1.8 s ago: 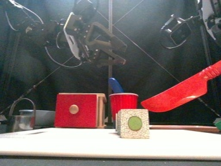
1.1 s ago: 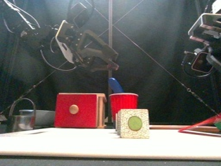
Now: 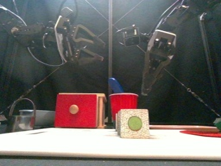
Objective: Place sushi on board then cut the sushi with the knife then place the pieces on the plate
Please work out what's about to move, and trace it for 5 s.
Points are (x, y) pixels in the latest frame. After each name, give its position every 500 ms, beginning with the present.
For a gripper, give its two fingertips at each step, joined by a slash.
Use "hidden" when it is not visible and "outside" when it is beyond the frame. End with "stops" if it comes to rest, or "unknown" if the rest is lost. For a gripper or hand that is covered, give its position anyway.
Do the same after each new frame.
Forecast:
sushi piece with red dot: (125, 122) (125, 122) (124, 122) (149, 104) (165, 108) (163, 116) (156, 121) (153, 122) stops
left gripper: (105, 45)/(103, 59) (90, 46)/(89, 60) (83, 48)/(82, 62) (80, 48)/(79, 62) (79, 49)/(78, 62) (77, 51)/(77, 64) (75, 54)/(75, 67) (75, 54)/(75, 67) (75, 54)/(75, 67) (76, 54)/(76, 66) (77, 54)/(76, 66)
right gripper: (144, 91)/(145, 95) (128, 108)/(129, 113) (125, 119)/(126, 122) (149, 103)/(150, 105) (167, 107)/(163, 109) (167, 116)/(160, 117) (163, 121)/(152, 122) (159, 116)/(147, 115) (137, 86)/(144, 92) (133, 95)/(139, 101) (130, 106)/(135, 111)

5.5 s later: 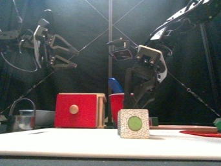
green and white sushi piece: (129, 123) (148, 116) (168, 108) (180, 106) (168, 118) (167, 121) stops
sushi piece with red dot: (131, 123) (130, 123) (130, 123) (129, 123) (129, 123) (129, 123) (129, 123) (129, 123) (129, 123) (128, 123) (144, 109)
left gripper: (78, 53)/(77, 66) (78, 55)/(76, 67) (77, 56)/(75, 69) (76, 57)/(74, 70) (76, 57)/(74, 70) (76, 58)/(74, 70) (76, 58)/(74, 70) (77, 58)/(74, 70) (76, 60)/(73, 72) (76, 61)/(73, 73) (76, 61)/(72, 74)
right gripper: (127, 118)/(130, 121) (148, 113)/(148, 116) (168, 107)/(166, 110) (182, 107)/(176, 109) (173, 119)/(163, 120) (172, 118)/(162, 118) (163, 111)/(156, 112) (142, 105)/(142, 109) (134, 109)/(136, 115) (128, 121)/(130, 124) (143, 108)/(143, 110)

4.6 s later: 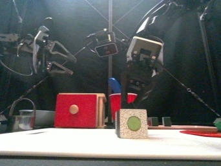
sushi piece with red dot: (128, 123) (147, 106) (185, 101) (184, 113) (182, 122) stops
sushi piece with green dot: (133, 124) (133, 124) (133, 124) (133, 124) (133, 124) (133, 124) (133, 124) (133, 124) (133, 124) (156, 111) (194, 112)
left gripper: (76, 61)/(73, 73) (76, 61)/(72, 74) (76, 61)/(72, 74) (75, 60)/(73, 73) (75, 59)/(73, 71) (75, 57)/(74, 70) (75, 54)/(75, 68) (75, 54)/(75, 68) (75, 55)/(74, 69) (73, 57)/(72, 71) (72, 58)/(72, 71)
right gripper: (127, 123)/(129, 126) (146, 105)/(146, 107) (186, 99)/(182, 101) (188, 112)/(179, 113) (185, 120)/(173, 120) (164, 112)/(155, 107) (142, 104)/(136, 95) (130, 107)/(128, 99) (132, 125)/(133, 128) (157, 114)/(157, 118) (197, 114)/(194, 116)

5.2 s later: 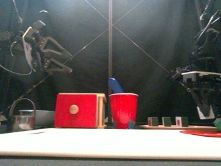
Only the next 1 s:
sushi piece with green dot: (207, 112) (195, 119) (195, 122)
right gripper: (210, 114)/(206, 116) (200, 121)/(192, 122) (203, 116)/(189, 116)

